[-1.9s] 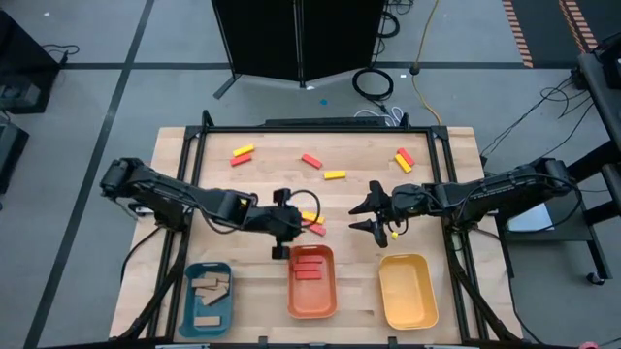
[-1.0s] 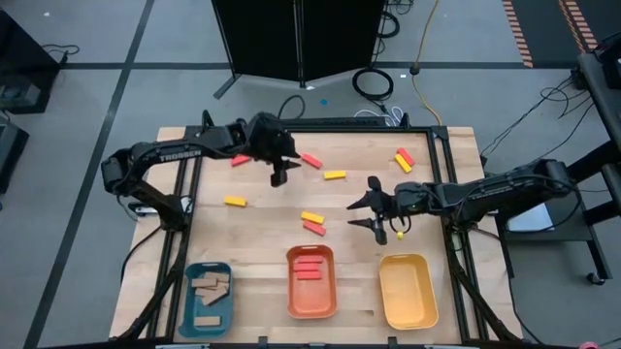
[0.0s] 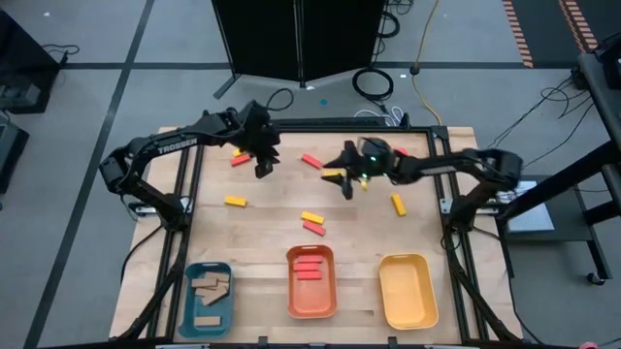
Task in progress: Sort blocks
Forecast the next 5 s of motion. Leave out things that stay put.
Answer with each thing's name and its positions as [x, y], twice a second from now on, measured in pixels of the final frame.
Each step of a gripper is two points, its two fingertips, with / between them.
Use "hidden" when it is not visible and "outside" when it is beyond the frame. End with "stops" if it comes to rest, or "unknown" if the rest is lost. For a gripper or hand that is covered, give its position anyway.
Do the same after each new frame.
red block: [311, 161] [311, 161] [311, 161] [311, 161] [311, 163] [314, 166] [322, 174] [324, 186] [322, 201] [320, 213] [319, 207]
robot's left gripper: [277, 156]/[278, 162] [278, 145]/[281, 152] [281, 142]/[283, 149] [283, 143]/[285, 149] [282, 144]/[284, 150] [290, 147]/[292, 154] [295, 162]/[297, 169] [302, 187]/[302, 194] [312, 205]/[311, 217] [311, 193]/[307, 211] [312, 200]/[311, 219]
robot's right gripper: [322, 177]/[323, 167] [309, 161]/[313, 153] [315, 163]/[320, 155] [315, 167]/[320, 159] [313, 173]/[317, 166] [318, 170]/[320, 167] [329, 170]/[330, 167] [328, 200]/[328, 196] [327, 221]/[326, 216] [326, 219]/[326, 214] [325, 213]/[324, 207]

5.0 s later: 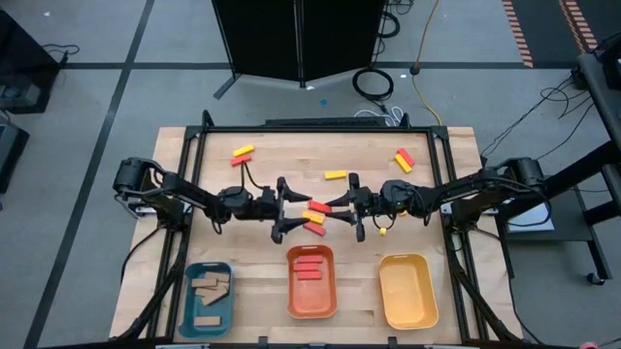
red block: [319, 207] [319, 207] [320, 209] [320, 212] [320, 211] [312, 227] [304, 254] [301, 269] [307, 274] [310, 281] [309, 290]
robot's left gripper: [312, 200]/[311, 219] [324, 201]/[323, 222] [324, 209]/[323, 223] [324, 211]/[324, 219] [324, 210]/[324, 218] [317, 222]/[314, 229] [309, 253]/[306, 259] [304, 266]/[301, 273] [314, 274]/[311, 281] [318, 265]/[313, 278] [320, 268]/[313, 282]
robot's right gripper: [325, 213]/[324, 207] [325, 213]/[324, 207] [326, 218]/[325, 212] [326, 219]/[325, 211] [326, 221]/[325, 210] [336, 219]/[334, 208] [339, 220]/[338, 209] [343, 234]/[340, 222] stops

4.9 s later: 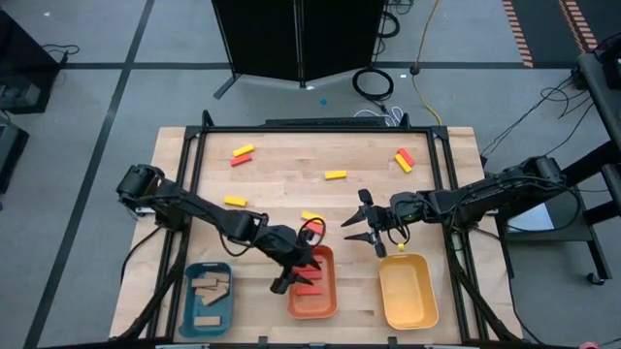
red block: [314, 228] [314, 228] [314, 228] [314, 228] [314, 230] [314, 230] [314, 235] [313, 249] [315, 260] [316, 271] [319, 282]
robot's left gripper: [320, 270]/[313, 284] [313, 237]/[308, 251] [313, 214]/[310, 227] [311, 220]/[307, 231] [310, 224]/[307, 234] [310, 223]/[308, 233] [308, 221]/[306, 226] [307, 245]/[305, 251] [311, 273]/[309, 279] [313, 273]/[310, 280] [315, 269]/[311, 279]
robot's right gripper: [344, 238]/[341, 227] [345, 239]/[342, 228] [344, 230]/[343, 219] [344, 228]/[343, 217] [344, 225]/[343, 214] [344, 225]/[343, 214] [344, 225]/[343, 214] stops

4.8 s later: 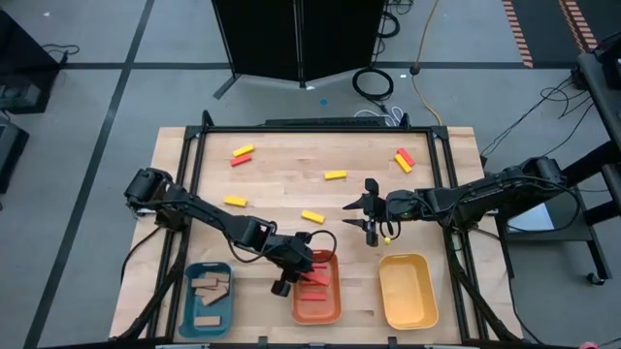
red block: [316, 277] [323, 289] [329, 301] stops
red block: [241, 159] [241, 159] [241, 159] hidden [241, 159] [241, 159] [241, 159] [241, 160] [242, 161] [244, 163] [264, 192]
robot's left gripper: [313, 272]/[310, 280] [319, 260]/[315, 273] [299, 212]/[298, 224] [267, 168]/[267, 179] [236, 151]/[240, 160] [233, 159]/[238, 167] [232, 158]/[237, 166] [230, 160]/[235, 168] [233, 162]/[235, 167] [230, 165]/[231, 168] [255, 190]/[256, 193]
robot's right gripper: [342, 220]/[342, 210] [342, 220]/[343, 210] [344, 221]/[345, 211] [347, 209]/[349, 199] [354, 197]/[357, 187] stops

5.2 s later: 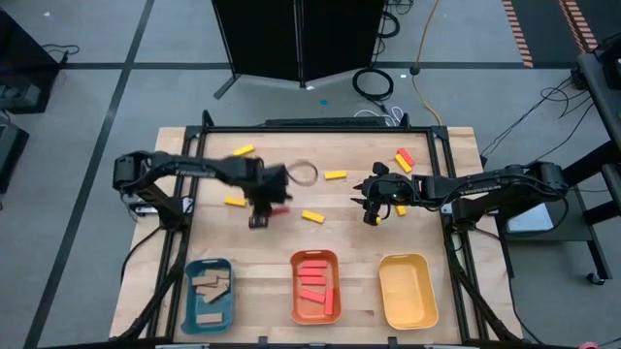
red block: [278, 211] [302, 258] [310, 261] stops
yellow block: [403, 163] [403, 163] [403, 163] hidden [403, 163] [403, 163] [403, 163] [403, 163] [403, 163] [403, 163] [385, 181]
robot's left gripper: [269, 210]/[269, 214] [297, 255]/[295, 260] [310, 259]/[306, 268] [311, 251]/[306, 263] [317, 217]/[314, 229] [318, 195]/[314, 208] stops
robot's right gripper: [351, 198]/[353, 188] [351, 198]/[353, 189] [350, 198]/[353, 189] [351, 198]/[353, 189] [380, 164]/[386, 156] [399, 146]/[407, 141] [400, 145]/[407, 140] [397, 149]/[404, 144] [401, 156]/[410, 153] [404, 151]/[413, 148] [389, 157]/[397, 154]

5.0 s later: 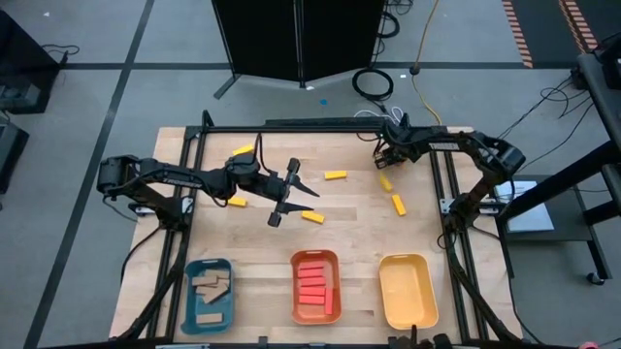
red block: hidden [390, 158] [390, 157] [378, 191] [367, 225] [355, 259] [341, 267] [331, 272] [324, 275] [313, 282] [310, 285]
yellow block: [385, 181] [374, 214] [374, 231] hidden hidden hidden hidden hidden hidden hidden hidden
robot's left gripper: [318, 196]/[314, 209] [318, 196]/[314, 209] [318, 196]/[314, 209] [313, 166]/[314, 178] stops
robot's right gripper: [389, 157]/[397, 154] [381, 158]/[388, 155] [381, 156]/[384, 155] [356, 167]/[358, 164] [355, 235]/[350, 231] [357, 261]/[352, 257] [336, 269]/[331, 266] [332, 274]/[327, 272] [329, 274]/[323, 270] [331, 275]/[320, 267] [335, 253]/[326, 242]

